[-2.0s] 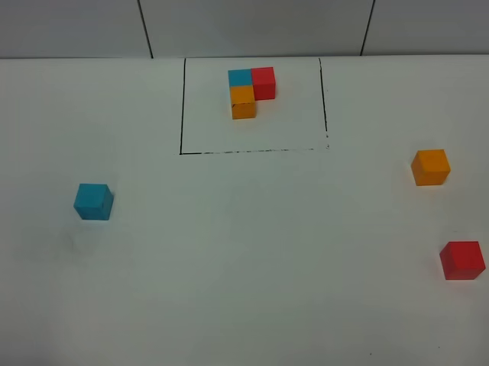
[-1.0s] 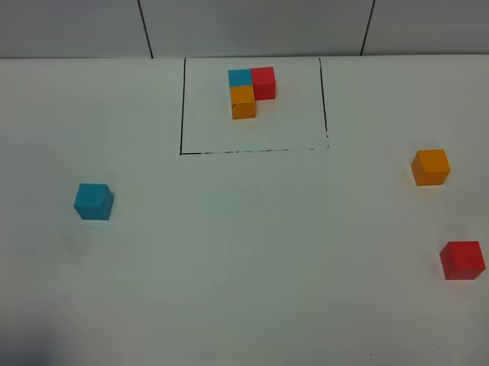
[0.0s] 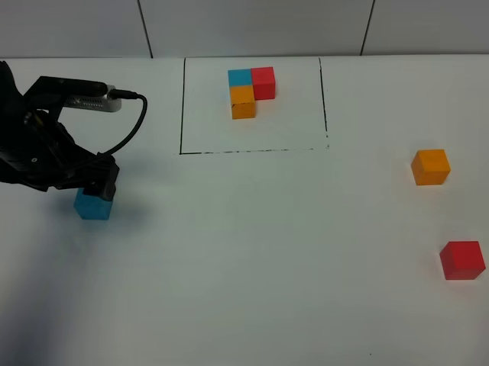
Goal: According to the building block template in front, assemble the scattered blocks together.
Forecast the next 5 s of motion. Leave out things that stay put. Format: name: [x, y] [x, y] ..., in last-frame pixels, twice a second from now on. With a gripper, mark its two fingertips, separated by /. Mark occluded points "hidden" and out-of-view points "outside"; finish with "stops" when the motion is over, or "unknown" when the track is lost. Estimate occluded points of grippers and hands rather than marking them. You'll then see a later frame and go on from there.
blue cube: [94, 202] [94, 202] [94, 202] [94, 202] [93, 202] [92, 174] [182, 141] [237, 146] [250, 168] [260, 172] [260, 172]
left gripper: [40, 189]/[106, 199] [49, 195]/[114, 202] [55, 203]/[117, 209] [54, 201]/[115, 208] [63, 210]/[115, 214] [73, 178]/[109, 187] [174, 145]/[189, 165] [234, 149]/[233, 173] [248, 167]/[245, 193] [256, 173]/[254, 199] [256, 172]/[253, 198]

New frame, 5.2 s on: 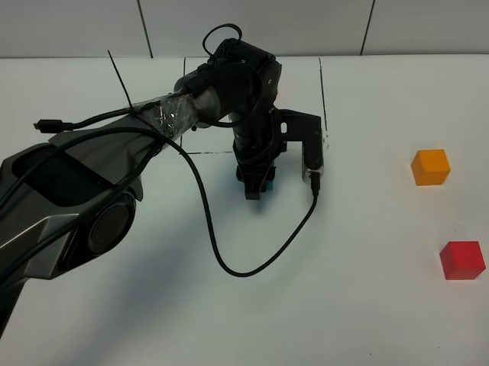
left gripper: [256, 172]/[253, 198] [208, 153]/[215, 172] [161, 134]/[177, 146] [113, 115]/[139, 119] outside outside outside outside outside outside outside

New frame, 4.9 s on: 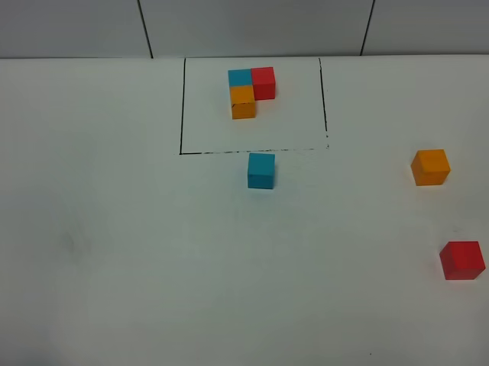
right gripper: outside outside outside outside outside outside outside outside [454, 186]/[487, 185] [437, 177]/[487, 175] [424, 176]/[486, 174]

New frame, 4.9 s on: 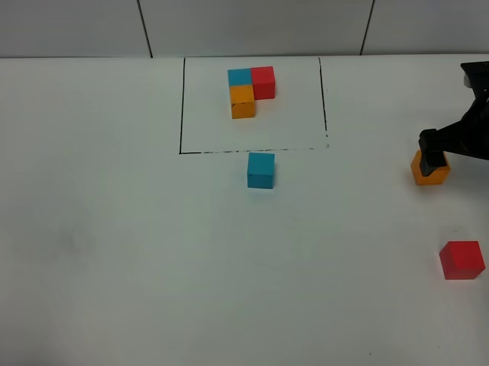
orange cube: [430, 167] [430, 167] [432, 166] [425, 161] [361, 174] [301, 189] [275, 195] [259, 196] stops
right gripper: [426, 175]/[487, 173] [419, 182]/[476, 179] [418, 187]/[460, 184] [411, 183]/[442, 181] [343, 195]/[377, 196] [283, 209]/[315, 213] [257, 216]/[289, 218] [242, 217]/[274, 219] [242, 217]/[273, 218] [242, 219]/[273, 220] [245, 217]/[276, 217]

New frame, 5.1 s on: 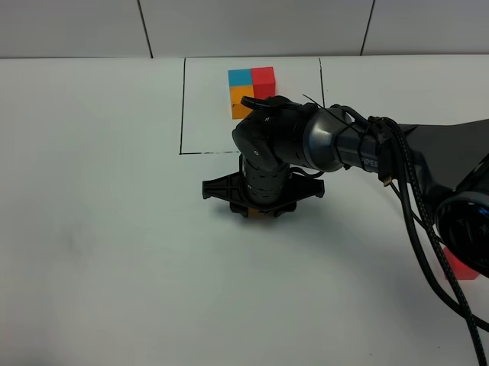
right gripper: [245, 217]/[277, 217] [245, 217]/[277, 217] [246, 216]/[284, 215] [247, 214]/[304, 210] [248, 212]/[324, 206] [310, 199]/[393, 193] [400, 213]/[482, 215] [452, 254]/[487, 256] [437, 249]/[487, 251] [438, 259]/[487, 257] [438, 261]/[487, 259]

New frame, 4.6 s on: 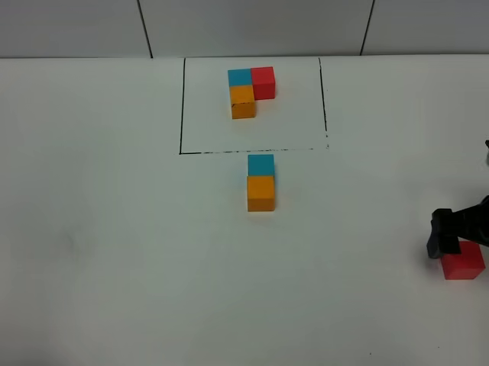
red cube: [462, 260] [463, 256] [463, 253] [436, 227] [372, 173] [332, 165] [309, 167] [301, 170] [297, 171] [290, 171] [287, 172]
right gripper: [433, 257]/[487, 255] [439, 263]/[486, 260] [446, 269]/[484, 266] [428, 242]/[453, 248] [381, 175]/[386, 201] [342, 165]/[346, 190] [321, 165]/[324, 190] [313, 168]/[316, 193] [309, 169]/[312, 195] [303, 170]/[306, 196] [300, 171]/[303, 197]

